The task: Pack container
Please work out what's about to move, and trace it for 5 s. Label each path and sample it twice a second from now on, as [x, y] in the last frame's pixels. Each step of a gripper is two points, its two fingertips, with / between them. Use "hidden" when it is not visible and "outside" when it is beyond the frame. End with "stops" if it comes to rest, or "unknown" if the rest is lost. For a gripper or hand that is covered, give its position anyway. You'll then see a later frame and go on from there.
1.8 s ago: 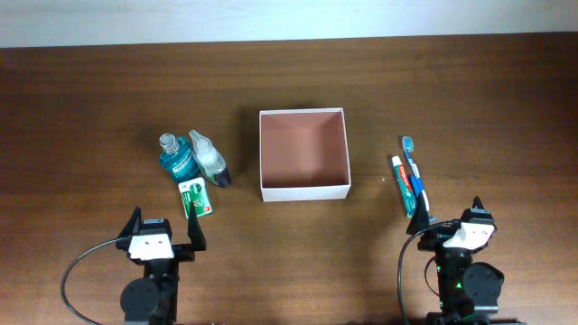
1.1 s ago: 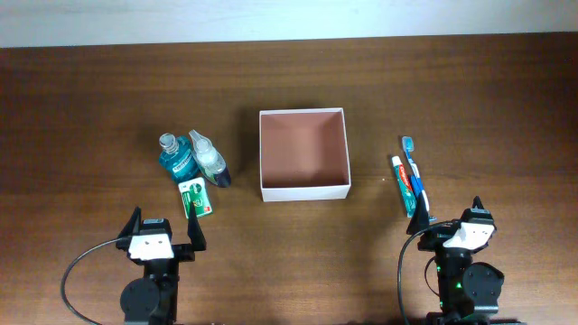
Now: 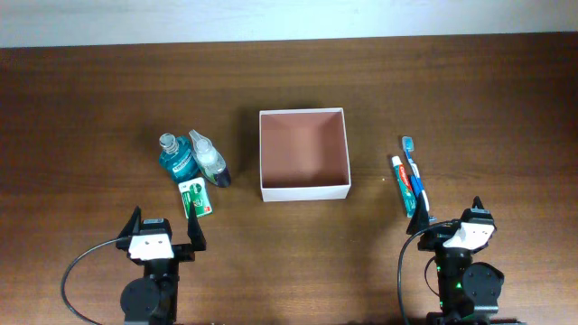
robot's left gripper: [141, 208]/[191, 204] [141, 208]/[191, 204] [141, 208]/[191, 204] [141, 208]/[191, 204] [141, 208]/[191, 204] [141, 208]/[191, 204] [131, 198]/[185, 195] [117, 166]/[178, 168] [161, 121]/[210, 129] [143, 141]/[187, 130] [151, 143]/[183, 133]
robot's right gripper: [422, 196]/[470, 200] [422, 196]/[470, 200] [425, 192]/[476, 194] [424, 165]/[474, 169] [406, 168]/[450, 172] [402, 170]/[445, 174] stops

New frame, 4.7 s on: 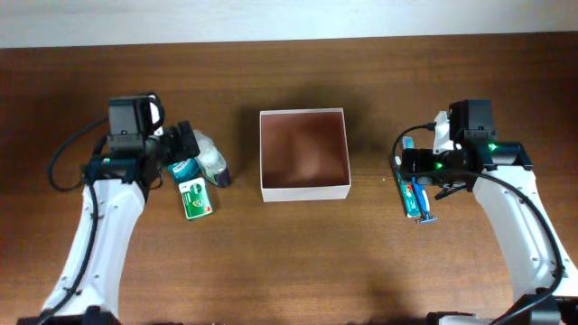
blue mouthwash bottle: [178, 159] [178, 159] [178, 159] [177, 159] [176, 159] [169, 146] [165, 116] [202, 95] [279, 109] [297, 112] [291, 115]
robot's left gripper: [149, 147]/[190, 135] [151, 142]/[179, 133] [151, 141]/[176, 133] [158, 137]/[171, 133] [156, 135]/[170, 131] [146, 121]/[161, 118] [128, 78]/[145, 74] [181, 44]/[199, 46] [281, 64]/[296, 70] [297, 69]/[310, 75] [289, 75]/[302, 79]

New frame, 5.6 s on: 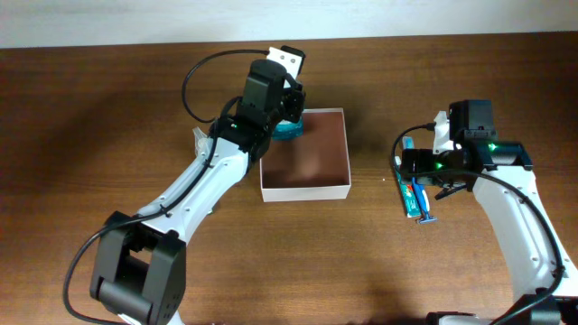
robot's left gripper: [286, 78]/[299, 82] [285, 80]/[298, 85] [283, 84]/[297, 89] [276, 79]/[301, 88] [249, 68]/[281, 78] [189, 126]/[227, 119] [187, 135]/[222, 125] [191, 149]/[220, 140] [196, 145]/[218, 138] [195, 145]/[219, 138] [188, 148]/[221, 138]

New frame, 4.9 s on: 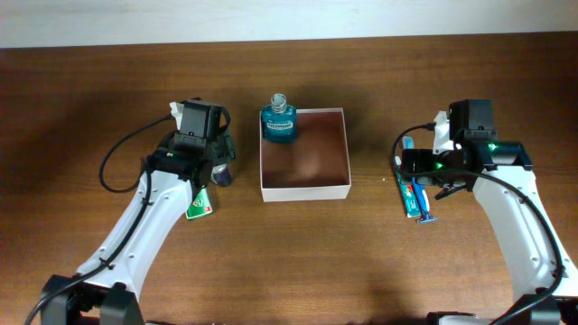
clear pump bottle with dark liquid: [211, 161] [213, 161] [213, 161] [213, 161] [215, 158] [217, 154] [225, 152] [246, 145] [266, 139] stops
robot's left gripper: [188, 150]/[222, 140] [189, 146]/[217, 137] [189, 146]/[218, 138] [195, 144]/[212, 140] [197, 140]/[211, 137] [197, 135]/[211, 132] [212, 116]/[228, 115] [238, 107]/[254, 108] [258, 98]/[273, 99] [271, 102]/[283, 104] [269, 102]/[284, 104]

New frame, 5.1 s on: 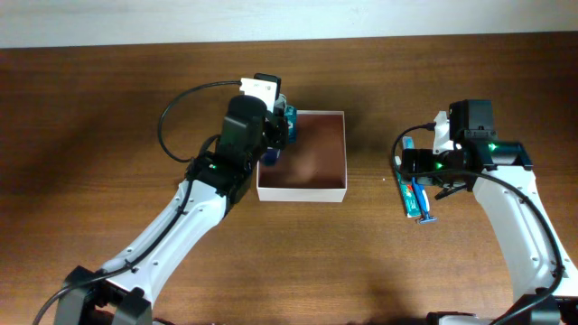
robot's left gripper: [269, 102]/[283, 104] [273, 106]/[287, 108] [272, 105]/[286, 107] [267, 103]/[287, 105] [253, 101]/[279, 103] [186, 152]/[220, 142] [176, 181]/[201, 168] [177, 205]/[215, 188] [181, 210]/[213, 197] [185, 205]/[205, 197] [186, 165]/[207, 159]

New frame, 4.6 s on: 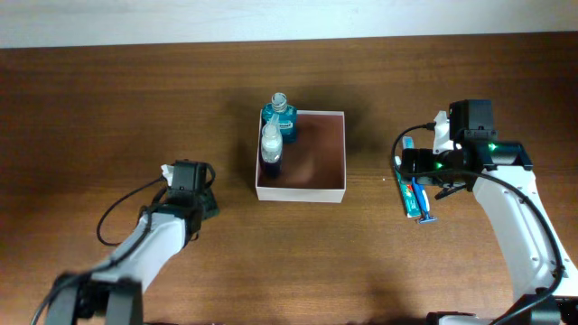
green soap box: hidden hidden [288, 143] [301, 151] [299, 155] [297, 158] stops
robot's left gripper: [186, 207]/[206, 199] [196, 153]/[217, 149] [280, 134]/[301, 139] [295, 151]/[317, 155] [288, 146]/[313, 150] [288, 143]/[309, 145] [272, 154]/[276, 155] [236, 176]/[236, 176] [238, 174]/[238, 174] [249, 182]/[249, 182] [261, 179]/[261, 179]

